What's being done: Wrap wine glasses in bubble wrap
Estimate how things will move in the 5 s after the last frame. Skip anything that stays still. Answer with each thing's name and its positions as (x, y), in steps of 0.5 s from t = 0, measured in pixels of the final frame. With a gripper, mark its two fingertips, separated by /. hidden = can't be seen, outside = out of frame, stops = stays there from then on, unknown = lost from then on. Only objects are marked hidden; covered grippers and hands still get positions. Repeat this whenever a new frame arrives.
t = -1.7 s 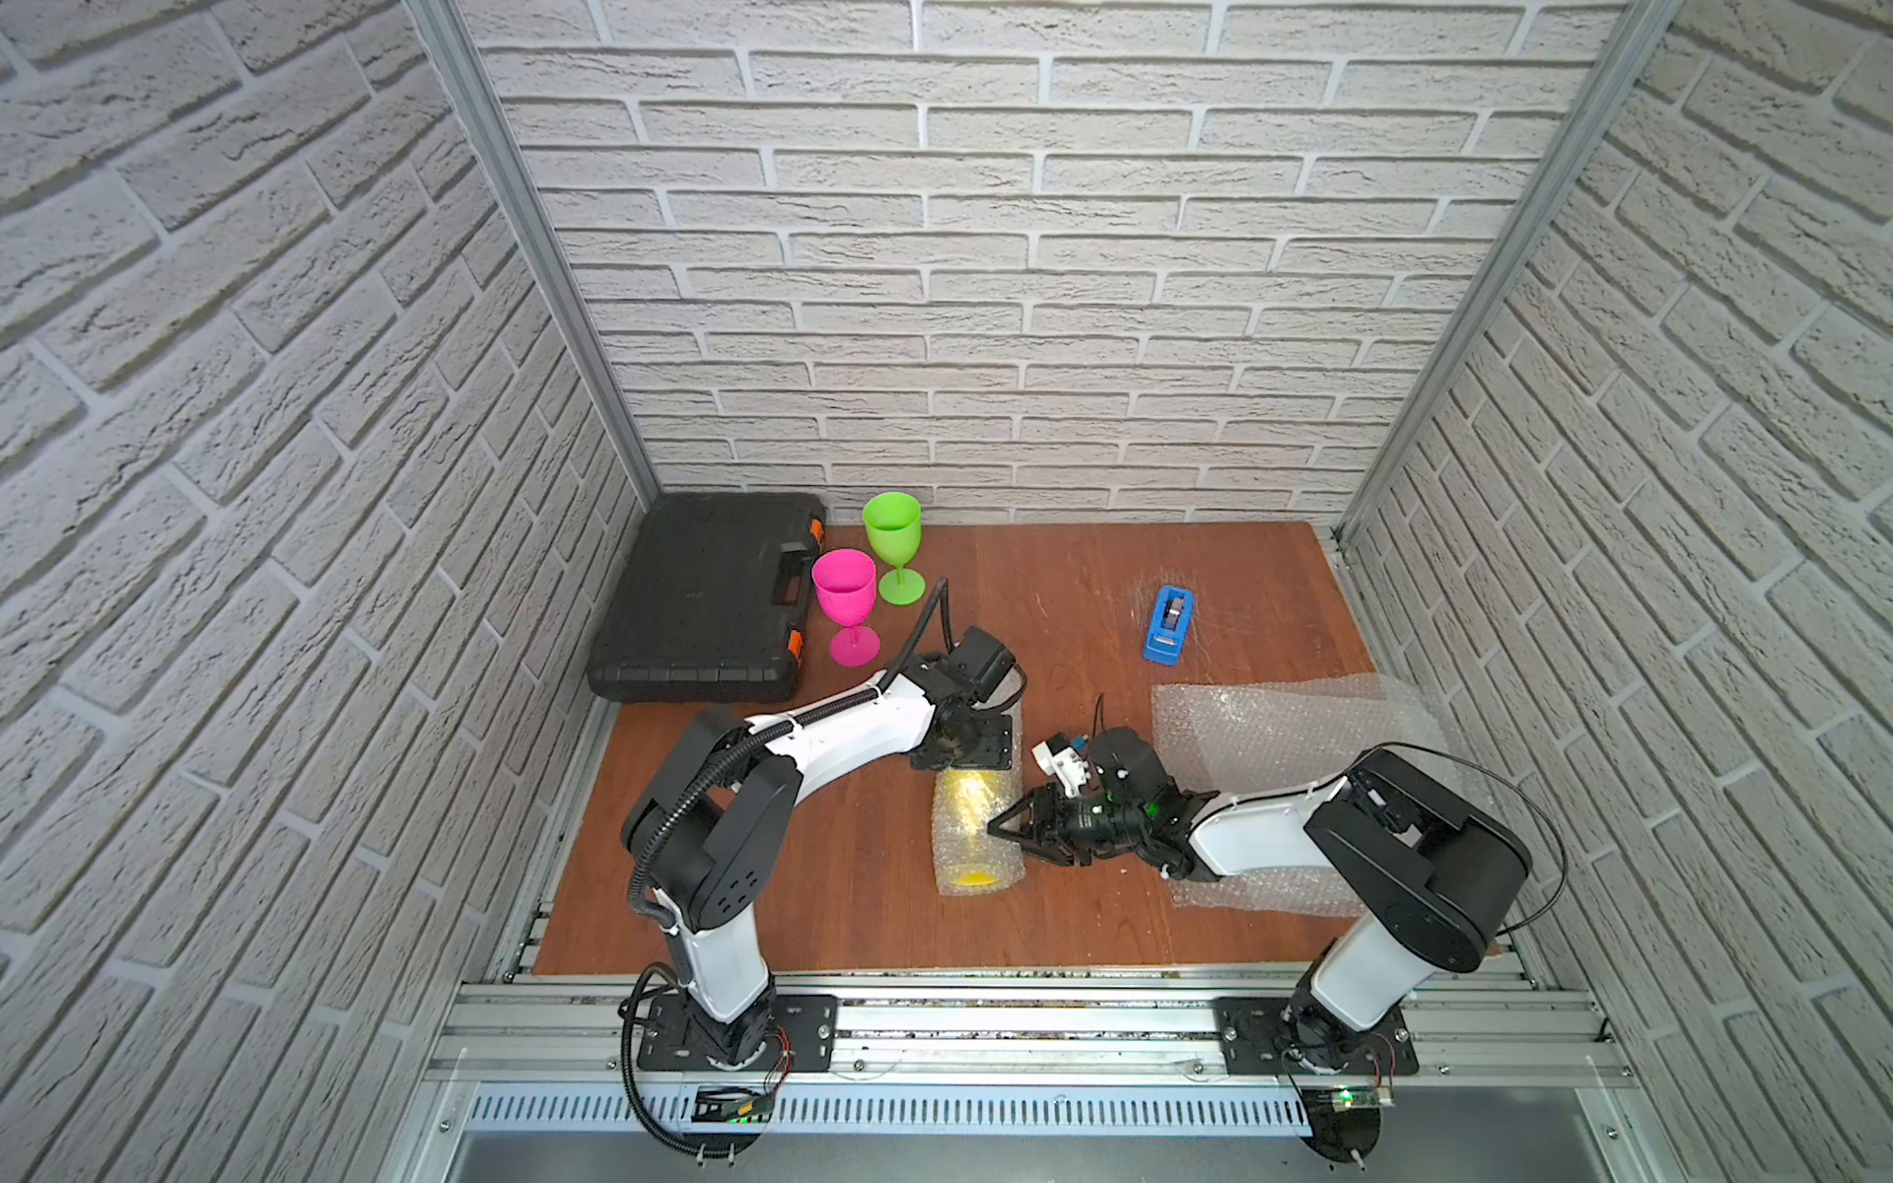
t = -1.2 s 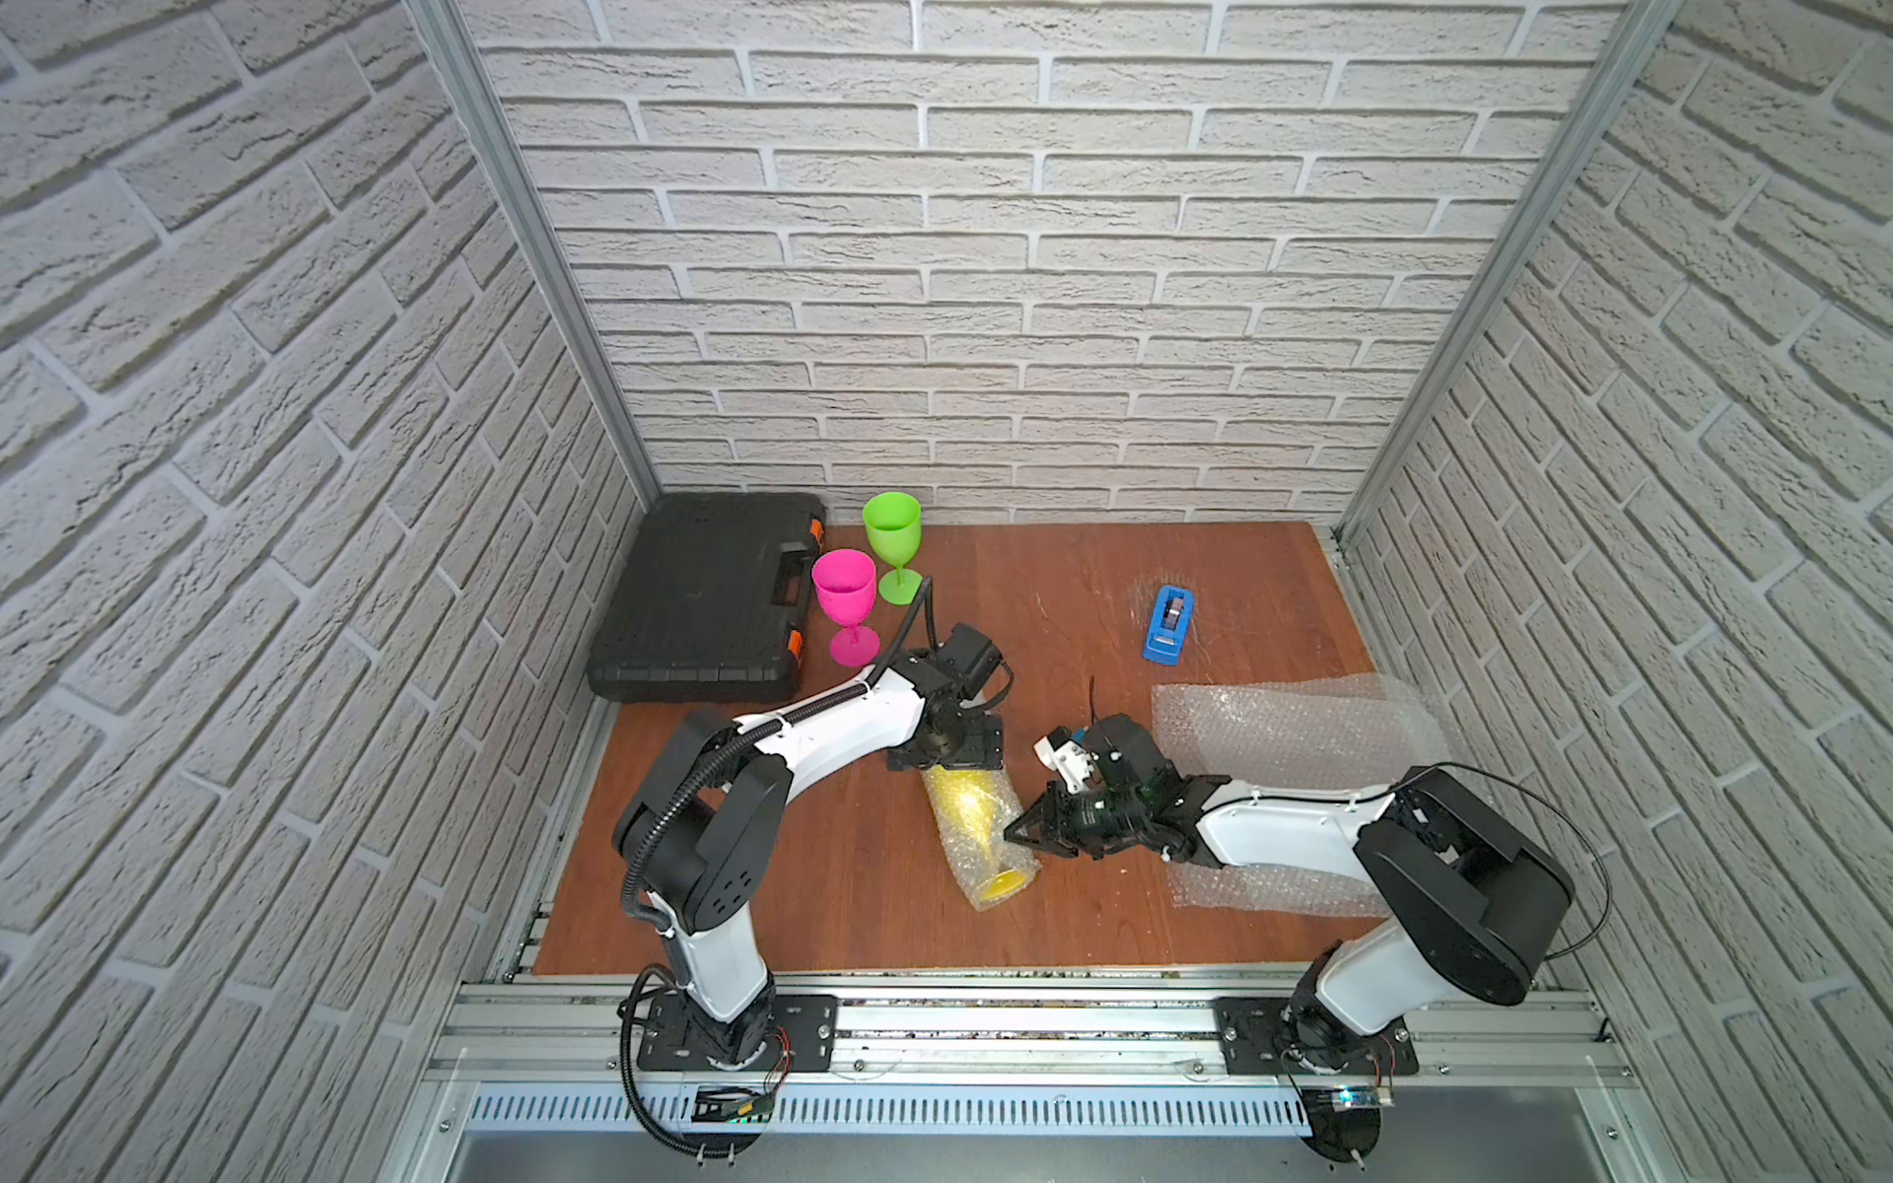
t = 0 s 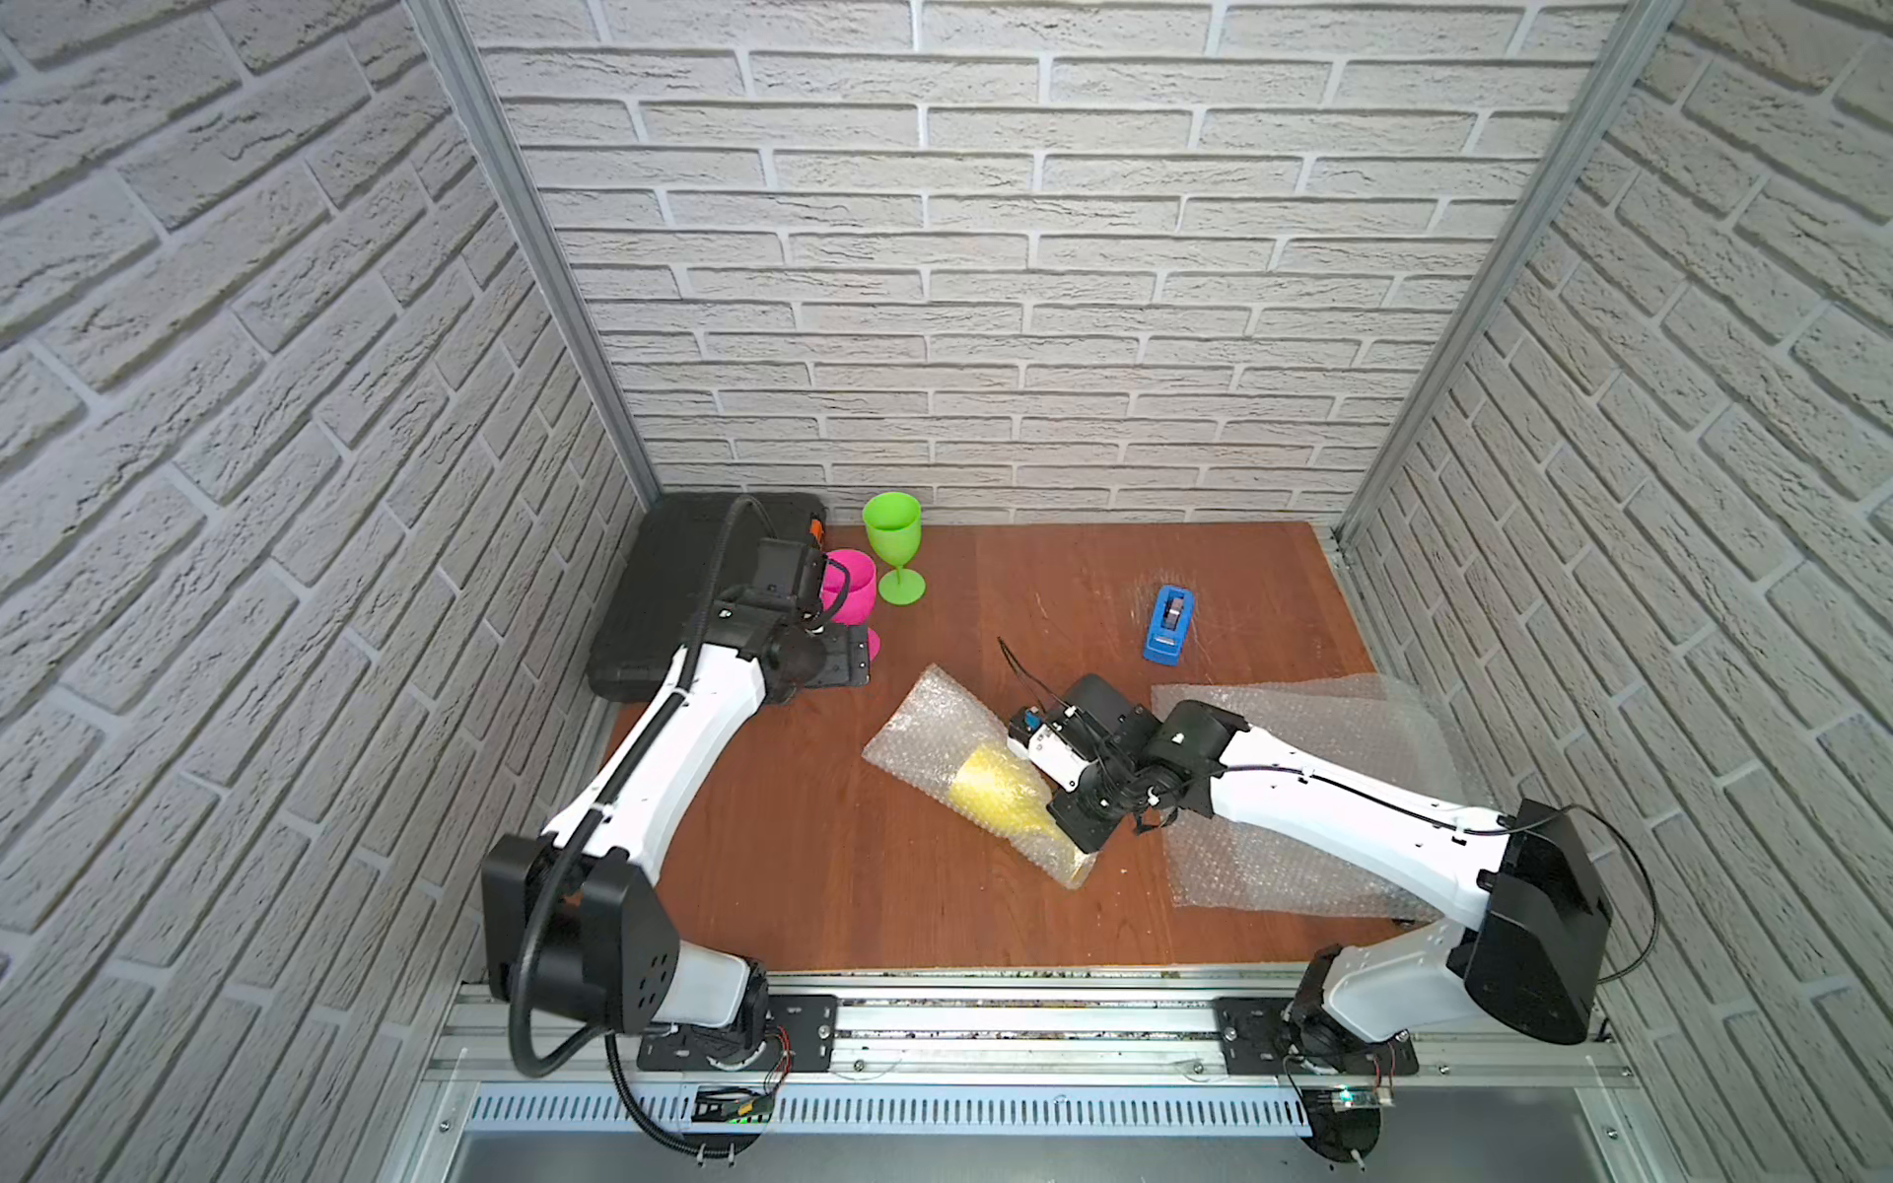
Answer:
yellow wine glass in bubble wrap: (982, 775) (977, 798) (973, 816) (973, 816) (973, 820) (974, 826) stops
robot's left gripper: (787, 665)/(859, 660) (871, 680)/(919, 717) (958, 754)/(984, 814) (965, 771)/(981, 814) (976, 792)/(978, 798) (975, 799)/(975, 801) stops
robot's right gripper: (1060, 812)/(1061, 811) (1067, 779)/(1067, 778) (1055, 781)/(1055, 780) (1052, 783)/(1052, 782) (1055, 787)/(1054, 785) (1068, 795)/(1072, 754) (1116, 653)/(1143, 640) (1163, 627)/(1181, 640) (1150, 666)/(1162, 677) (1157, 703)/(1174, 716) (1193, 660)/(1210, 674)

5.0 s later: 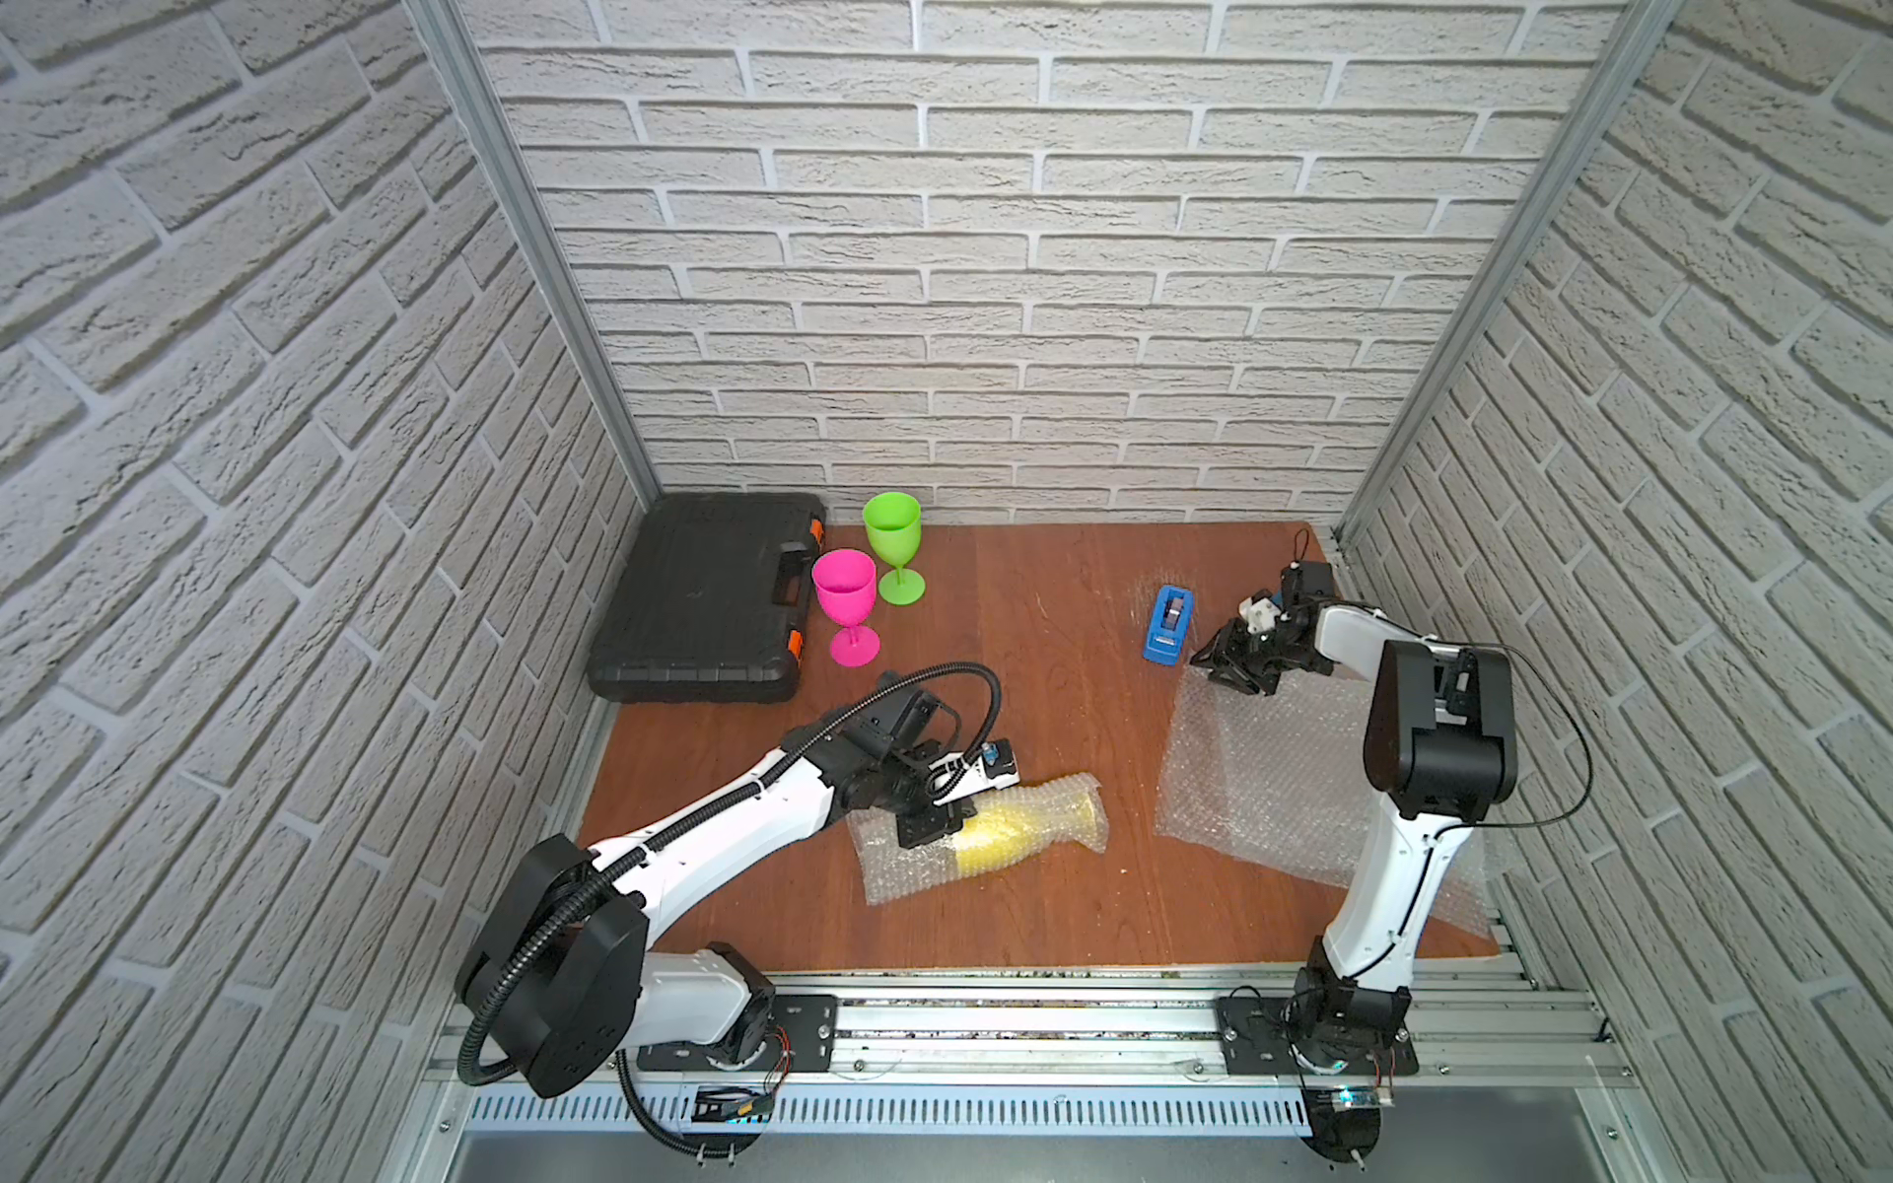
robot's right gripper: (1193, 661)/(1210, 675) (1189, 625)/(1202, 639) (1169, 614)/(1178, 626) (1161, 622)/(1168, 632) (1164, 629)/(1164, 629) (1157, 623)/(1157, 623) (1147, 705)/(1147, 705) (1125, 739)/(1131, 747) (1138, 703)/(1147, 713) (1154, 664)/(1163, 675) (1150, 656)/(1156, 663)

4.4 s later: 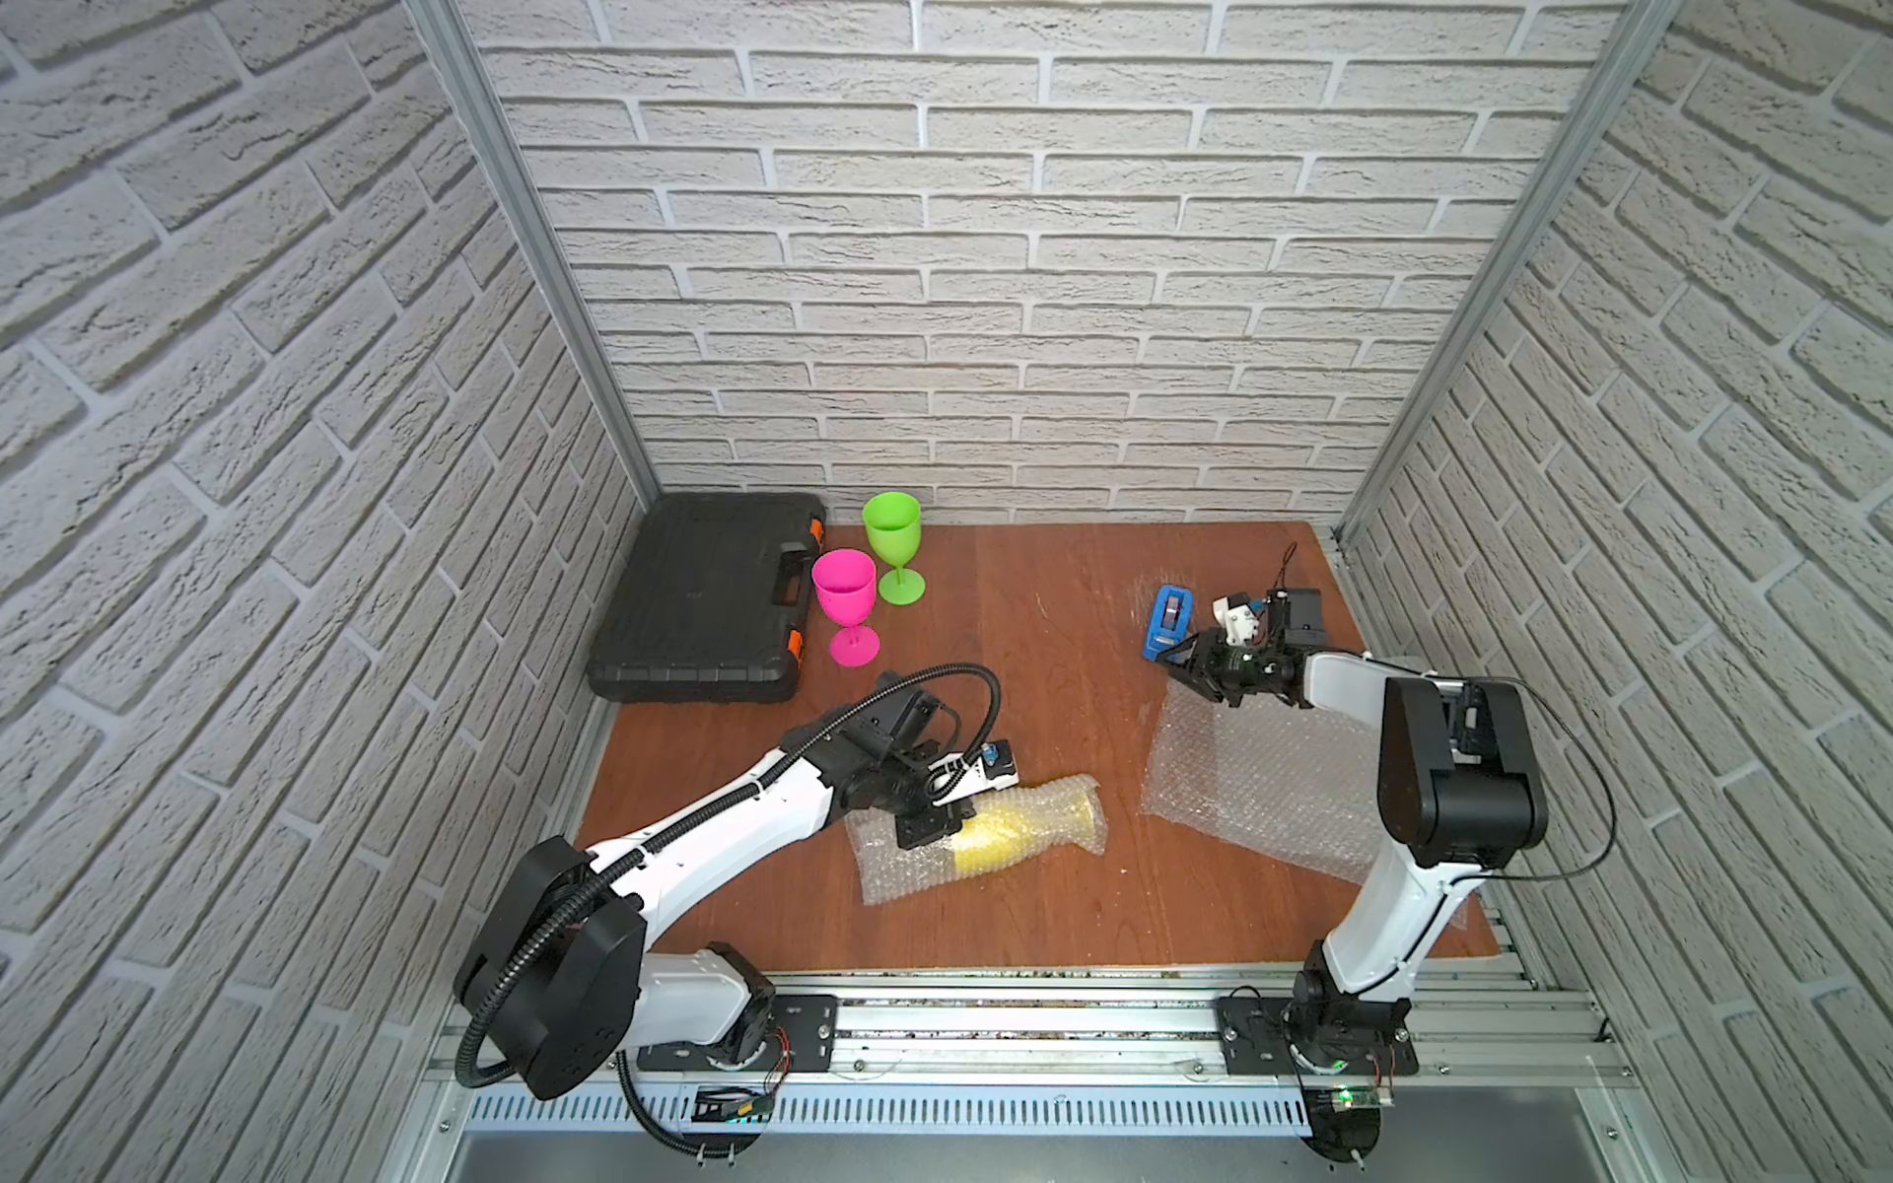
robot's right gripper: (1157, 658)/(1168, 670) (1150, 654)/(1157, 663) (1155, 664)/(1155, 664) (1157, 680)/(1157, 680) (1151, 655)/(1151, 655) (1127, 709)/(1127, 709) (1062, 839)/(1062, 839) (1015, 814)/(1015, 814) (1013, 792)/(1013, 792) (1049, 815)/(1067, 804) (1090, 784)/(1108, 771)

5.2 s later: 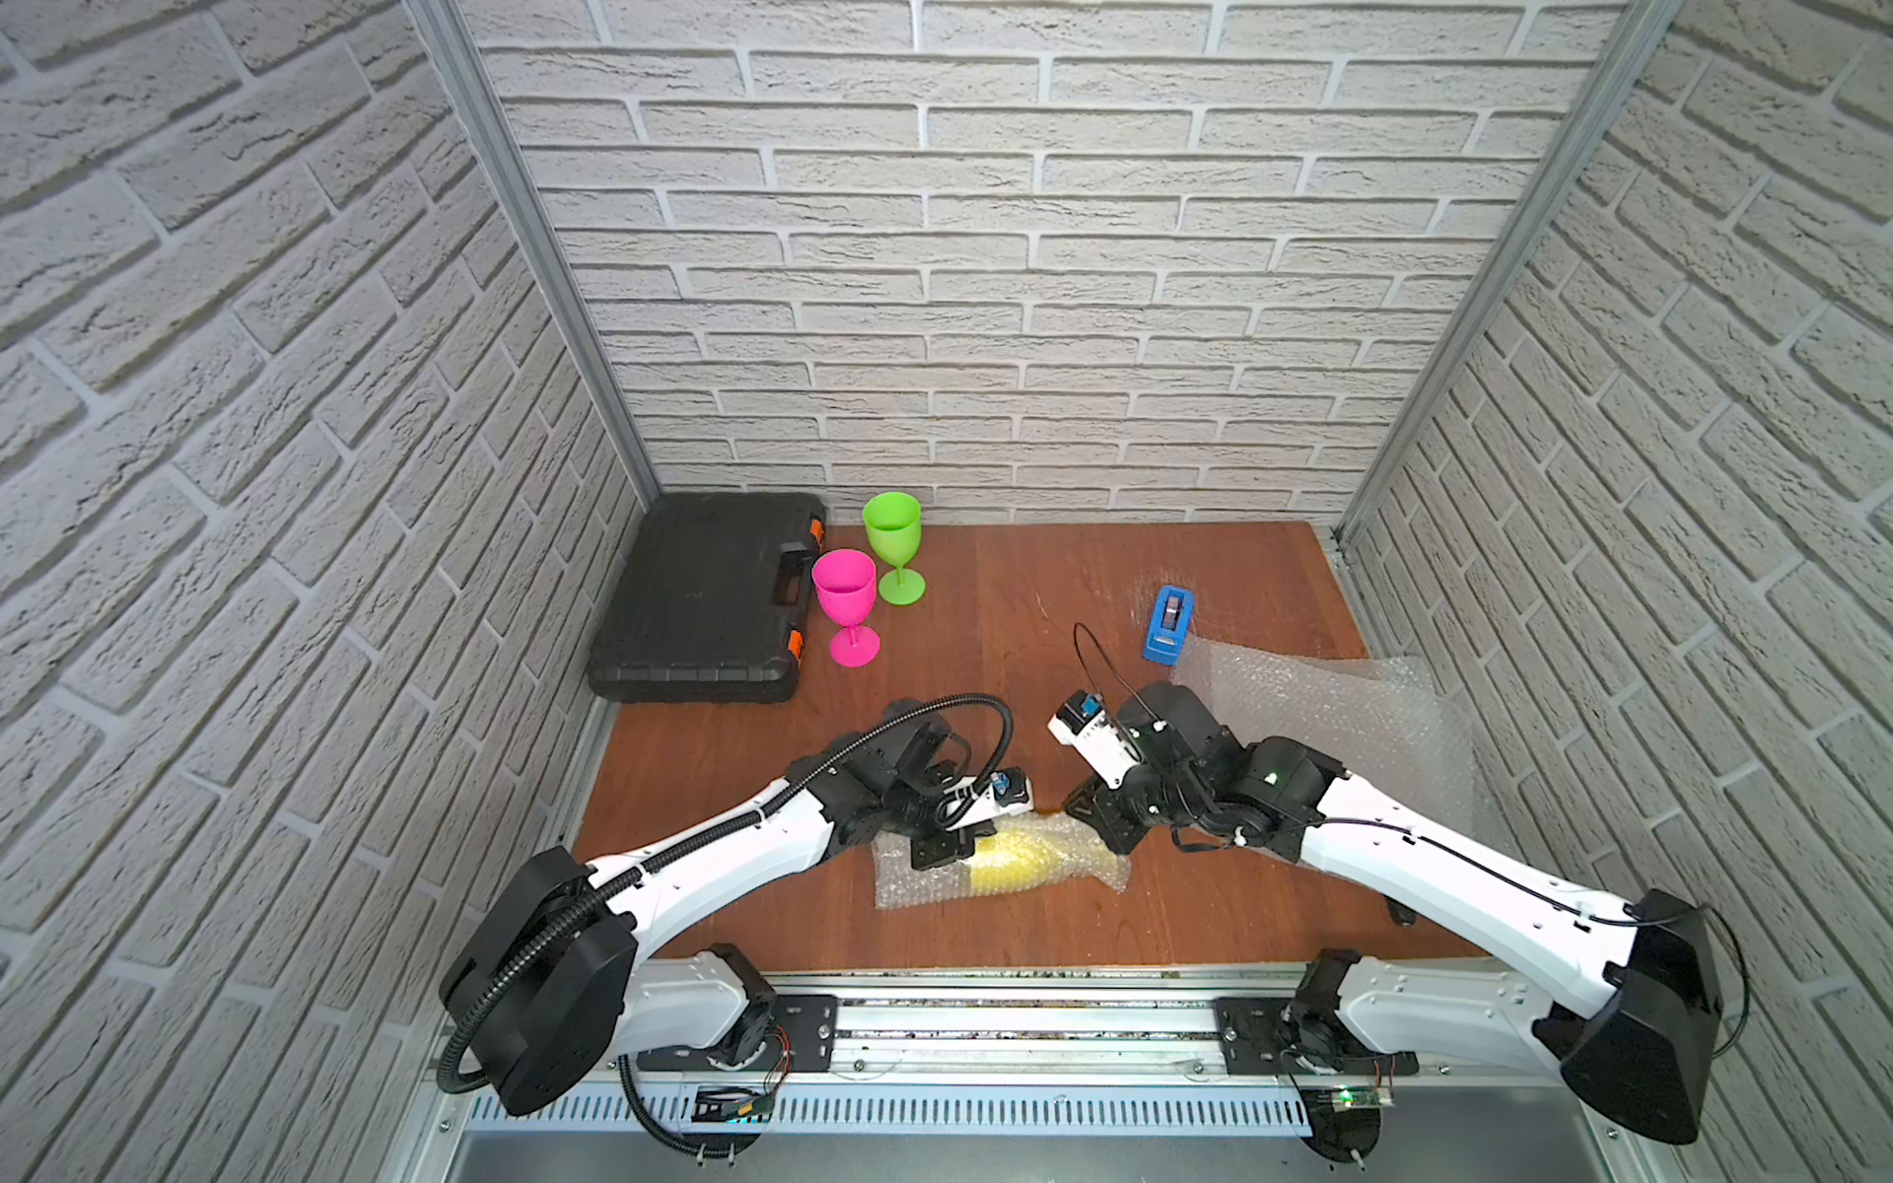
yellow wine glass in bubble wrap: (1000, 858) (991, 849) (992, 849) (998, 852) (1000, 858) (1000, 858) (999, 858) (997, 858) (1000, 813) (991, 745) (993, 778)
robot's left gripper: (991, 830)/(991, 832) (989, 820)/(990, 822) (990, 822)/(990, 823) (989, 823)/(990, 825) (989, 830)/(989, 832) (990, 830)/(990, 832) (989, 830)/(989, 832) (986, 822)/(987, 830) (954, 740)/(973, 805) (862, 725)/(914, 810) (890, 743)/(927, 818)
robot's right gripper: (1065, 810)/(1069, 805) (1045, 857)/(1045, 857) (1091, 855)/(1096, 853) (1038, 806)/(1061, 768) (1033, 831)/(1034, 798) (1046, 837)/(1046, 801) (1041, 854)/(1041, 817) (1039, 836)/(1039, 832) (1053, 801)/(1054, 800) (1063, 759)/(1063, 758) (1067, 786)/(1067, 784)

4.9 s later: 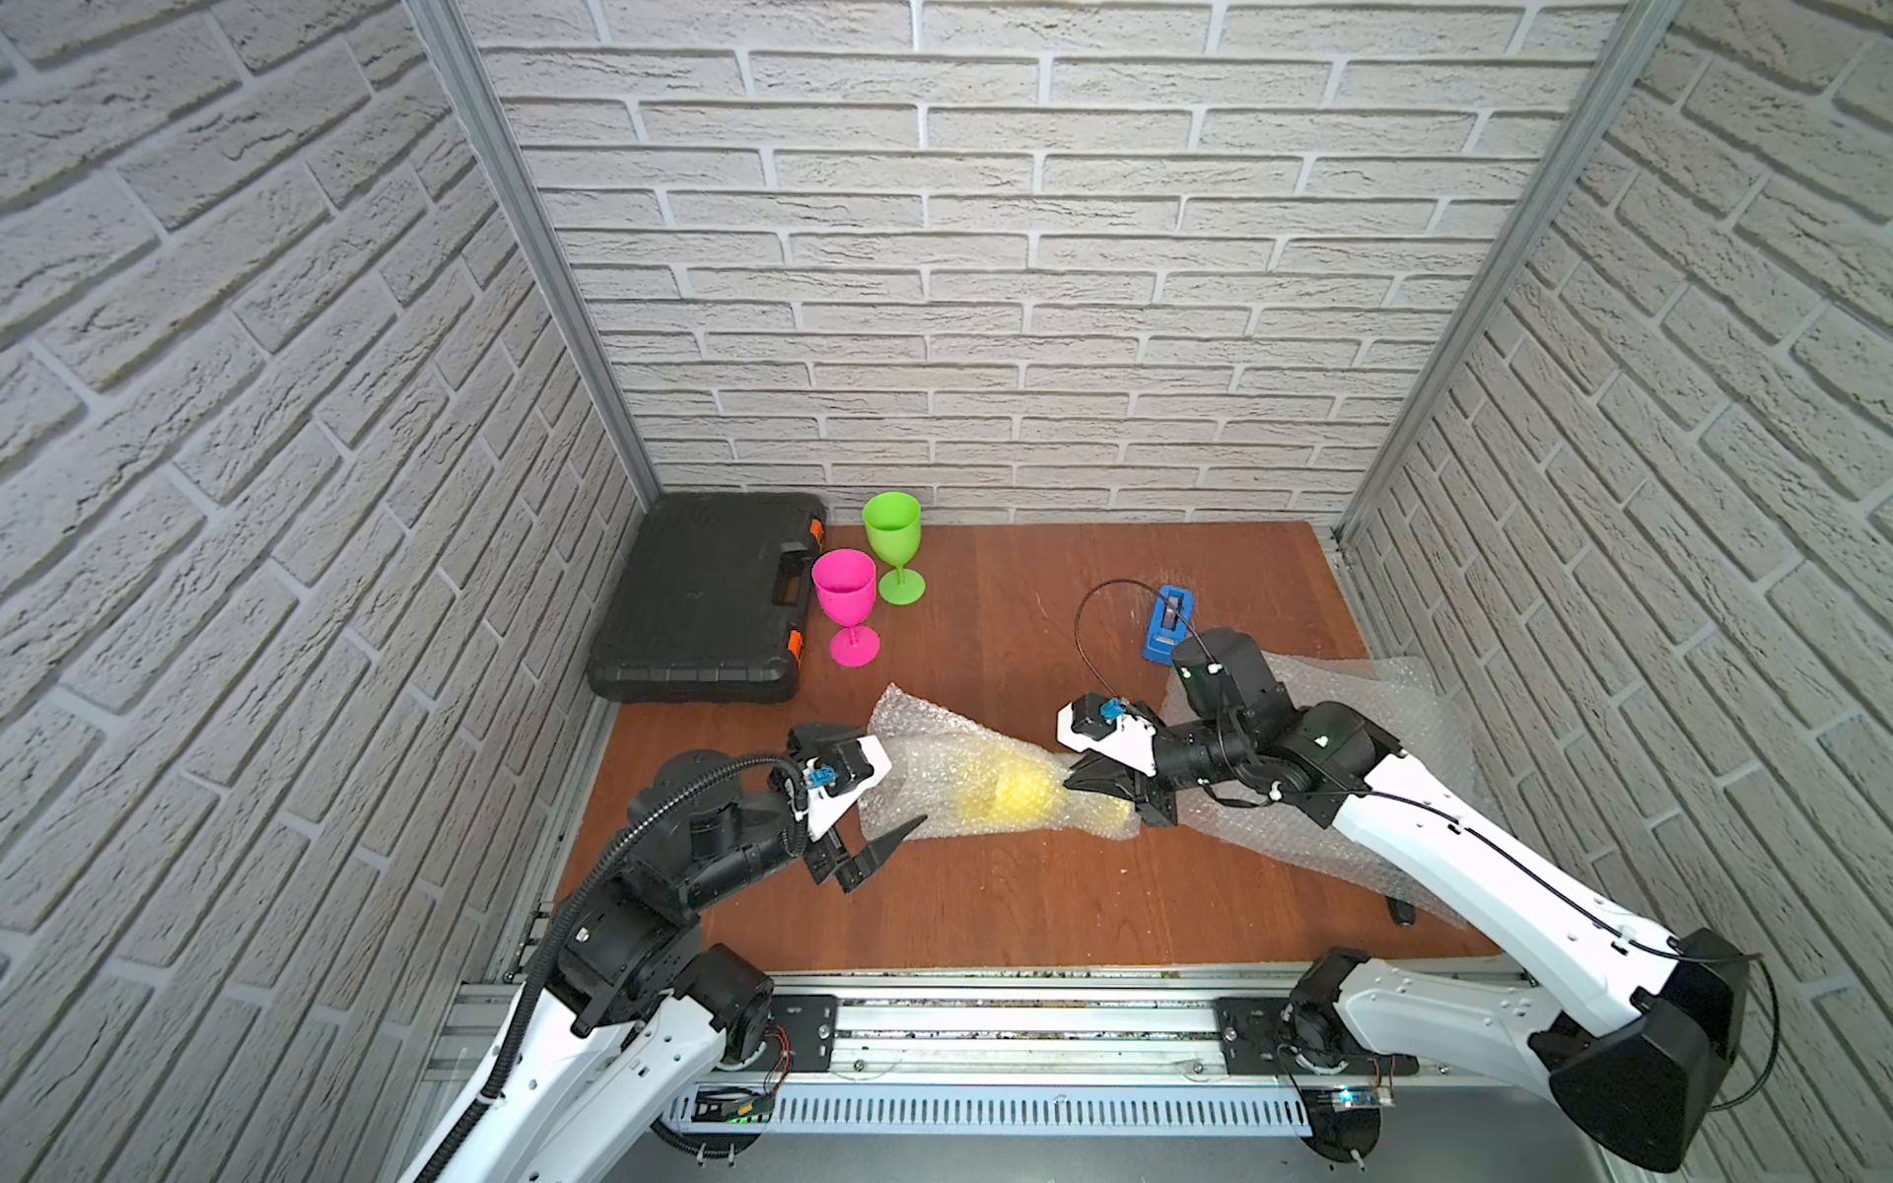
yellow wine glass in bubble wrap: (991, 775) (1000, 790) (958, 796) (965, 810) (971, 815) (976, 815) (978, 806) stops
robot's left gripper: (878, 733)/(923, 815) (921, 789)/(922, 794) (930, 772)/(931, 774) (947, 777)/(948, 779) (961, 802)/(961, 804) (983, 794)/(985, 798) (946, 743)/(965, 771) (974, 725)/(996, 750) (989, 762)/(990, 763) (978, 746)/(1001, 769) (957, 754)/(968, 768)
robot's right gripper: (1065, 782)/(1065, 781) (1066, 788)/(1066, 787) (1000, 806)/(1000, 805) (986, 807)/(986, 806) (996, 812)/(996, 811) (1000, 805)/(1001, 804) stops

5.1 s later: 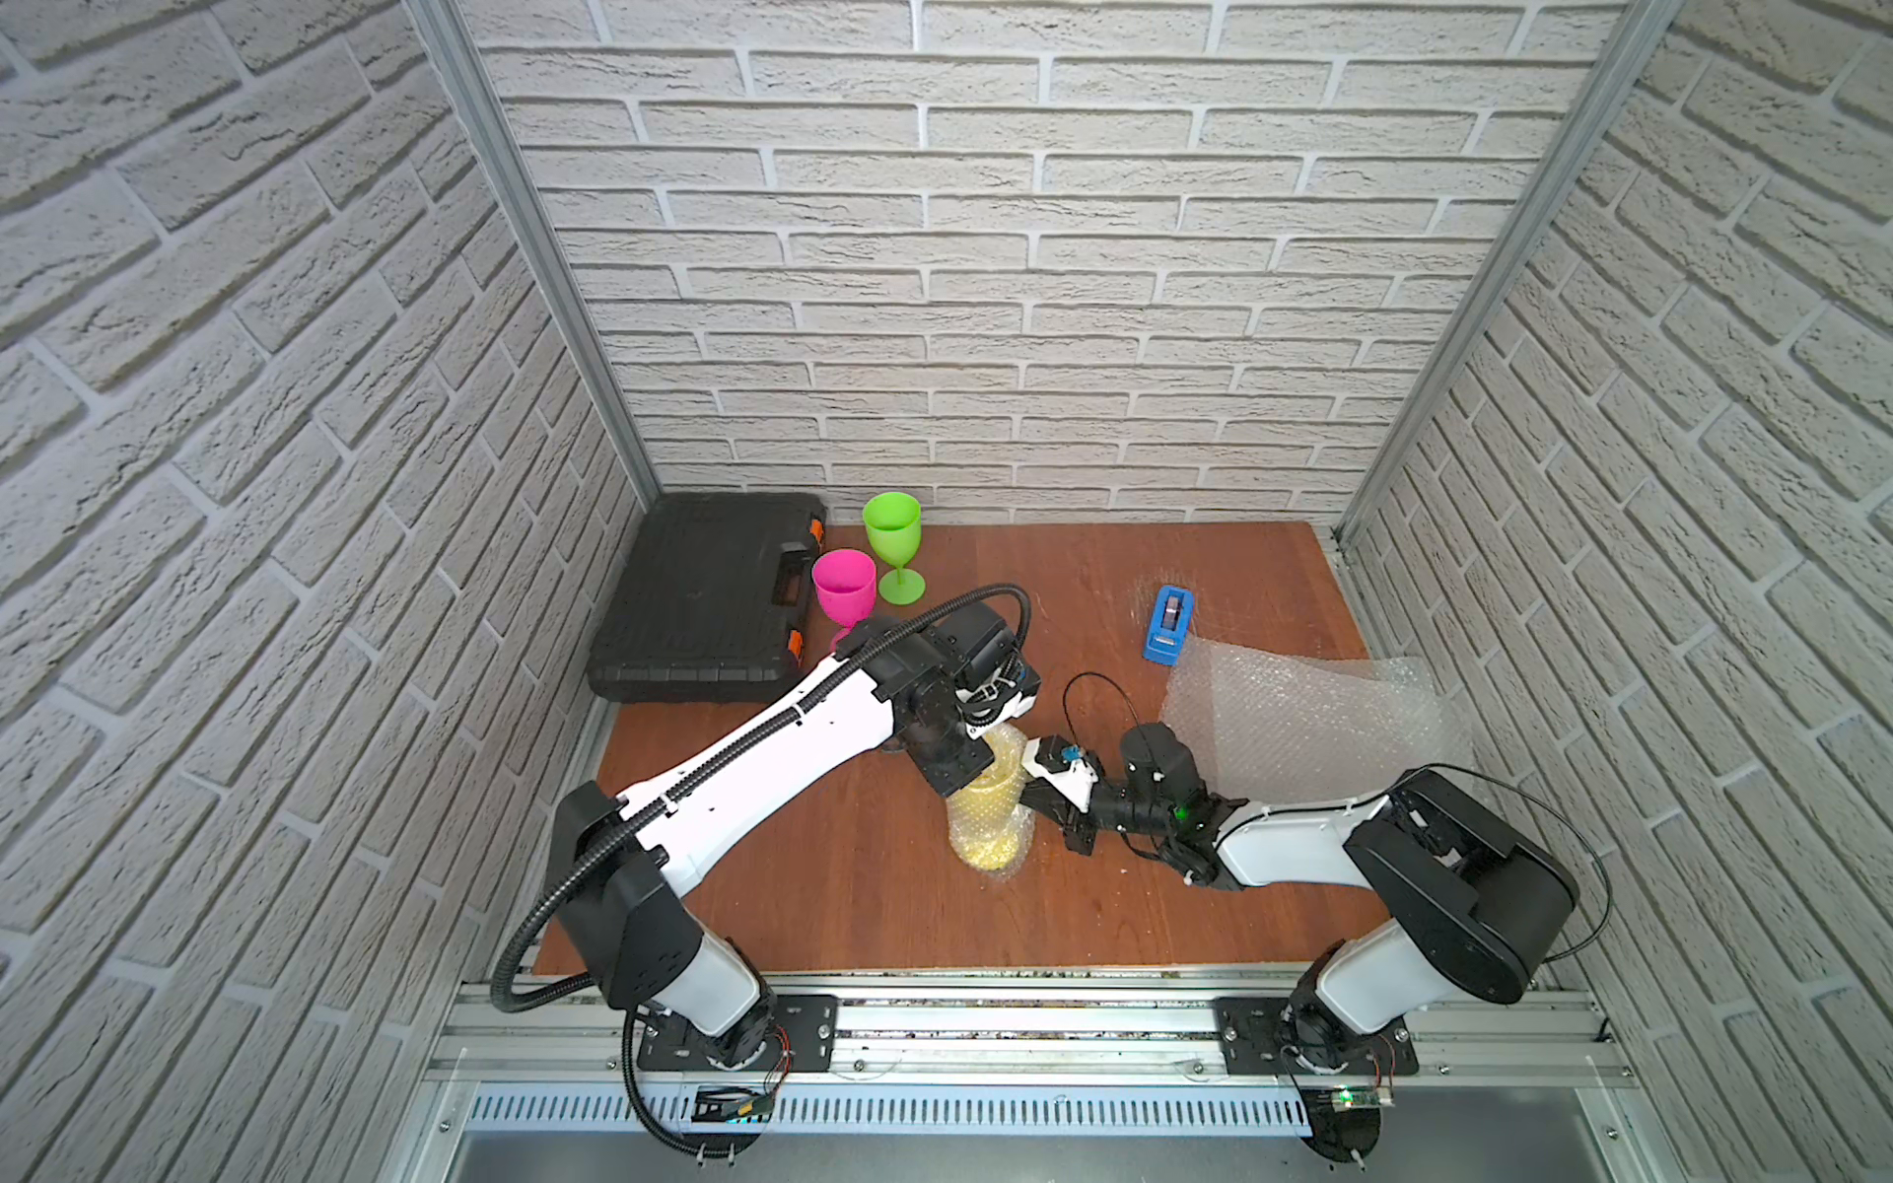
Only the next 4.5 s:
robot's left gripper: (955, 765)/(962, 775) (959, 780)/(969, 792) (924, 719)/(940, 728) (914, 755)/(953, 750) (942, 760)/(944, 759) (924, 759)/(926, 759) (911, 757)/(913, 757) (931, 754)/(934, 754) stops
robot's right gripper: (1012, 797)/(1012, 796) (1010, 793)/(1010, 793) (1013, 794)/(1013, 793) (1014, 795)/(1014, 794) (1014, 793)/(1014, 793) (1020, 805)/(1029, 777) (1033, 751)/(1047, 732) (1028, 736)/(1049, 733) (1023, 747)/(1053, 743) (1019, 758)/(1056, 751)

